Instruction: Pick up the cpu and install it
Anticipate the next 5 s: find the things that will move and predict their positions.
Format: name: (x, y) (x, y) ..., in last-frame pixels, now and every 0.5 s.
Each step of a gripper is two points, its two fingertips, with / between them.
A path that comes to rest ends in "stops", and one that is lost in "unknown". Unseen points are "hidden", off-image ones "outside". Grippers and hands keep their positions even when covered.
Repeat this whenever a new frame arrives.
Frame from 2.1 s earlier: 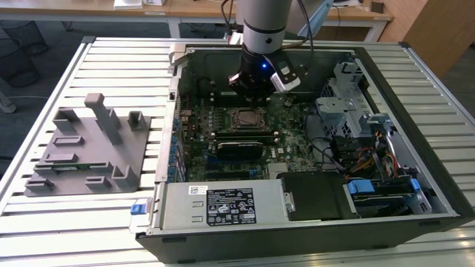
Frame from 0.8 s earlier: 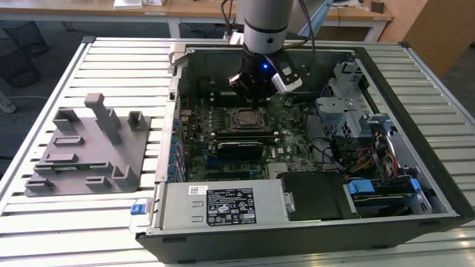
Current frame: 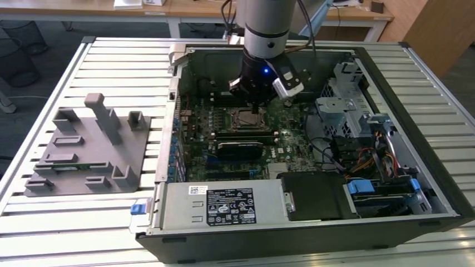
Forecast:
gripper: (253, 116)/(253, 116) (254, 115)/(253, 115) (254, 114)/(254, 114) (255, 118)/(255, 118) (254, 121)/(254, 121) (254, 125)/(254, 125) (252, 128)/(252, 128) (245, 129)/(245, 129) (243, 130)/(243, 130) (241, 132)/(241, 132) (238, 133)/(238, 133)

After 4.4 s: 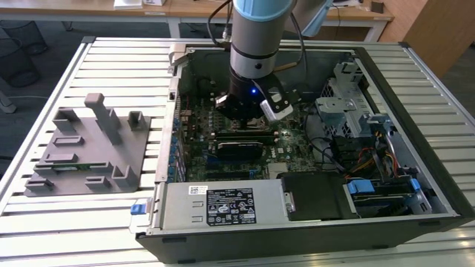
gripper: (242, 132)/(242, 132) (238, 133)/(238, 133) (238, 134)/(238, 134) (238, 135)/(238, 135) (235, 137)/(235, 137) (234, 136)/(234, 136) (233, 136)/(232, 136) stops

